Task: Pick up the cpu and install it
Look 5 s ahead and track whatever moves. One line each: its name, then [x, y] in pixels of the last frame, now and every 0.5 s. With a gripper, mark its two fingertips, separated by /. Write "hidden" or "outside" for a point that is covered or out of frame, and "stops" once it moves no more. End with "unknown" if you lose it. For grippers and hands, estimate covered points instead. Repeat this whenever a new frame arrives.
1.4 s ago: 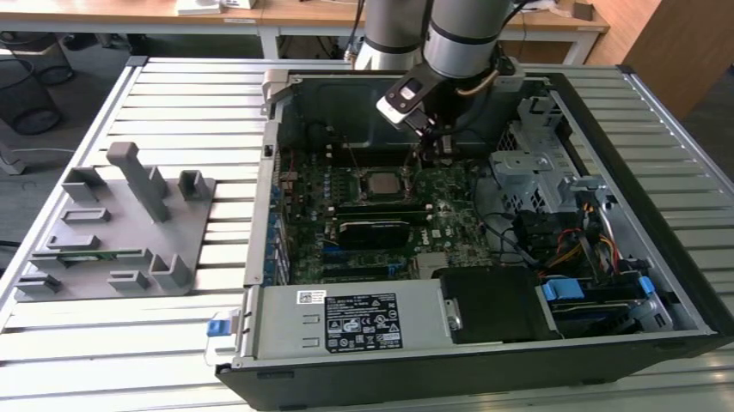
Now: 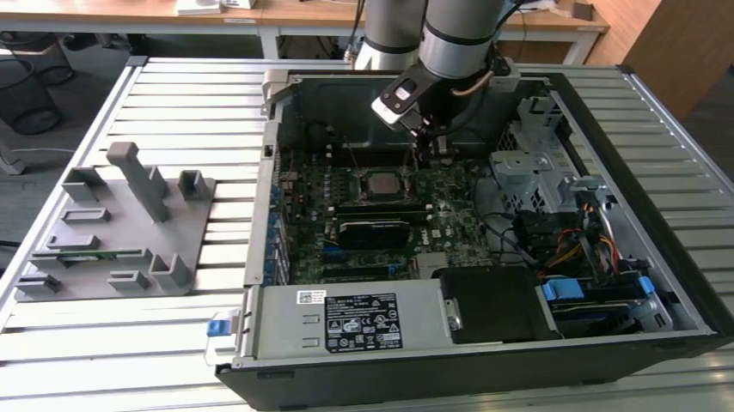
gripper: [419, 172]/[419, 171] [418, 172]/[418, 172] [416, 172]/[416, 172] [414, 172]/[414, 172] [412, 173]/[412, 172] [407, 173]/[407, 173] [397, 175]/[397, 175] [390, 177]/[389, 177] [387, 178]/[387, 177] [382, 179]/[382, 179] [378, 180]/[378, 179]

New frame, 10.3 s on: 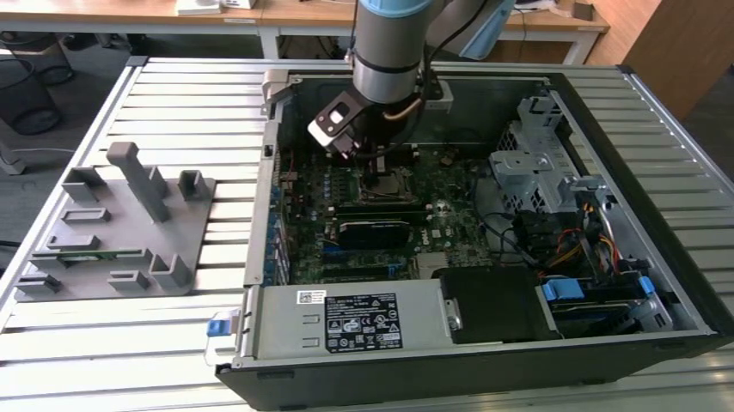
gripper: [368, 188]/[368, 187] [369, 186]/[368, 186] [374, 186]/[374, 186] [375, 187]/[375, 187] [378, 187]/[377, 187] [379, 188]/[379, 187] [379, 188]/[379, 188] [379, 185]/[379, 185] [380, 181]/[380, 181] [380, 177]/[380, 177] [381, 173]/[381, 173]

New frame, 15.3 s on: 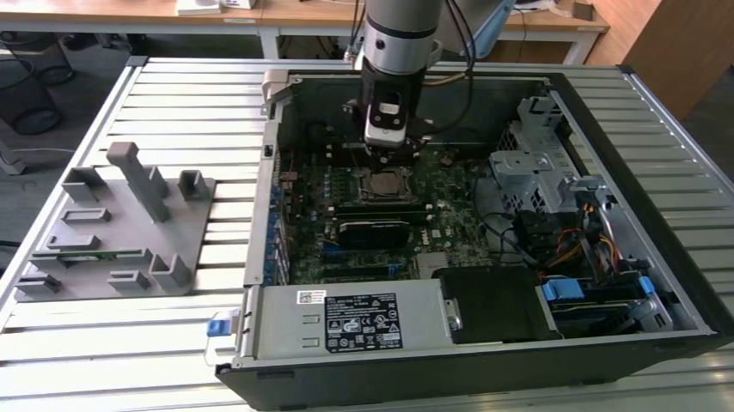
gripper: [375, 175]/[375, 175] [375, 175]/[375, 175] [375, 175]/[375, 175] [375, 175]/[375, 175] [375, 176]/[375, 176] [376, 176]/[375, 176] [372, 176]/[372, 176] [366, 176]/[365, 176] [367, 175]/[366, 175] [366, 175]/[366, 175] [360, 175]/[360, 175]

